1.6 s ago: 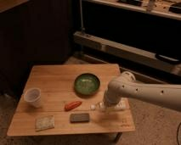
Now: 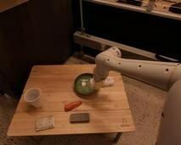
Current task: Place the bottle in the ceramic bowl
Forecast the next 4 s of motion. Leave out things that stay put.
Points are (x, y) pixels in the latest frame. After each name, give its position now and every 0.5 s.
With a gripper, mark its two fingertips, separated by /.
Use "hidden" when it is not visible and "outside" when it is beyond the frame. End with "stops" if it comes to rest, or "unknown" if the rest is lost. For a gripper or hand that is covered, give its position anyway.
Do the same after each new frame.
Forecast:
clear plastic bottle with white cap: (99, 83) (99, 86) (97, 86) (96, 85) (95, 83) (94, 82) (92, 80) (93, 81) (91, 79)
robot's right gripper: (93, 82)/(93, 80) (93, 86)/(92, 82) (91, 87)/(90, 82) (90, 83)/(90, 82) (90, 82)/(89, 81) (88, 81)/(88, 79) (86, 78)/(85, 77) (89, 85)/(86, 74) (90, 89)/(84, 69)

